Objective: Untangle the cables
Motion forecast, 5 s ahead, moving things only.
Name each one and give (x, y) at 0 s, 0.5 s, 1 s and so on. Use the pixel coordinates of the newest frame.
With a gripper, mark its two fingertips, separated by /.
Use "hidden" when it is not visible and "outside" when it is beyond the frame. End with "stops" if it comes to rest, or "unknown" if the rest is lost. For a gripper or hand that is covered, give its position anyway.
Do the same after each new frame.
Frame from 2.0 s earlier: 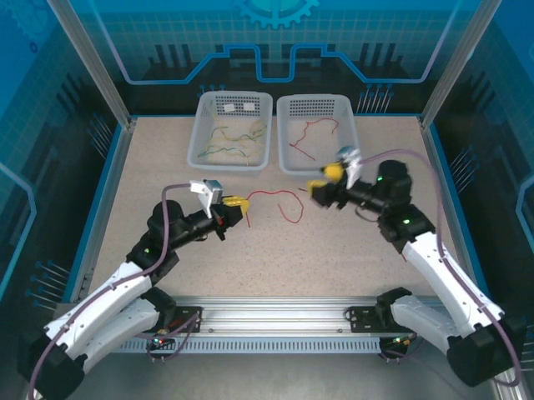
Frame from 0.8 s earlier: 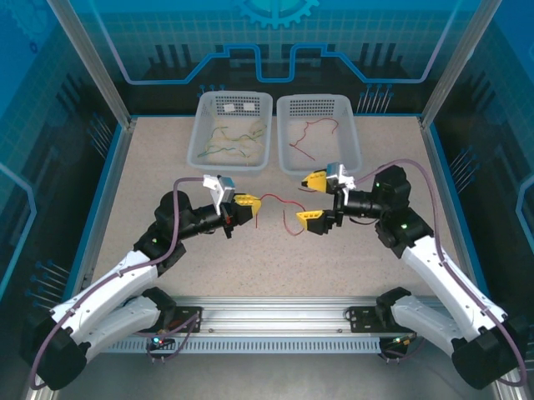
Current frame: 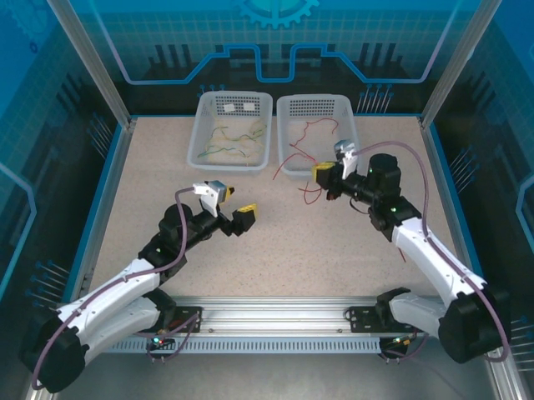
red cable: (302, 176) (317, 119) (317, 127) (319, 129) (321, 131) stops
red cable: (362, 210) (362, 210) (362, 210) (356, 209) (350, 208) (345, 208) (344, 208) (340, 208) (322, 208) (309, 183) (300, 159)
robot's left gripper: (234, 190)/(256, 205) (265, 199)/(284, 224) (252, 199)/(274, 224) (260, 206)/(281, 229) (269, 199)/(289, 223) (268, 199)/(288, 224) (268, 199)/(288, 224) (267, 199)/(287, 224) (257, 202)/(279, 226) (247, 194)/(270, 214) (243, 191)/(265, 213)
robot's right gripper: (313, 168)/(314, 168) (328, 110)/(328, 110) (318, 110)/(340, 121) (355, 178)/(382, 188) (366, 204)/(384, 220) (353, 212)/(360, 215) (354, 200)/(364, 203) (355, 209)/(359, 210) (341, 205)/(342, 205) (320, 187)/(321, 186) (315, 147)/(315, 147)

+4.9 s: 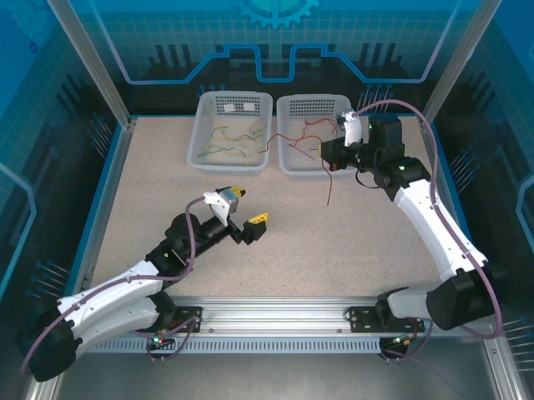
red cable: (302, 155) (290, 177) (280, 194) (272, 194) (264, 194) (260, 196) (261, 203) (263, 209) (277, 186) (301, 149) (313, 127)
robot's left gripper: (245, 192)/(267, 213) (240, 186)/(264, 209) (262, 198)/(263, 199) (268, 196)/(272, 201) (269, 194)/(274, 199) (268, 194)/(269, 195) (266, 200)/(267, 201) (265, 205)/(265, 206) (275, 180)/(276, 181) (317, 124)/(318, 125) (312, 117)/(316, 118)
robot's right gripper: (319, 147)/(320, 146) (304, 165)/(304, 165) (283, 186)/(283, 186) (261, 178)/(261, 178) (251, 182)/(251, 182) (266, 176)/(266, 176) (275, 189)/(275, 189) (270, 197)/(270, 197) (289, 181)/(305, 171) (335, 185)/(361, 183) (355, 191)/(382, 191)

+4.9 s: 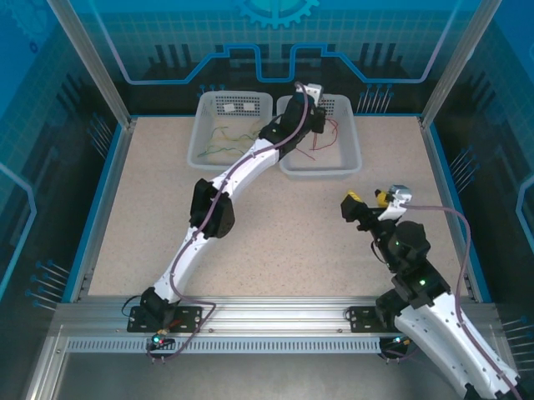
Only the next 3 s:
red cable: (314, 126) (309, 133) (305, 141) (302, 145) stops
robot's left gripper: (318, 110)/(319, 111) (302, 114)/(328, 120) (245, 144)/(275, 157) (168, 195)/(200, 192) (163, 194)/(193, 190) (168, 192)/(197, 190) (170, 185)/(198, 183)

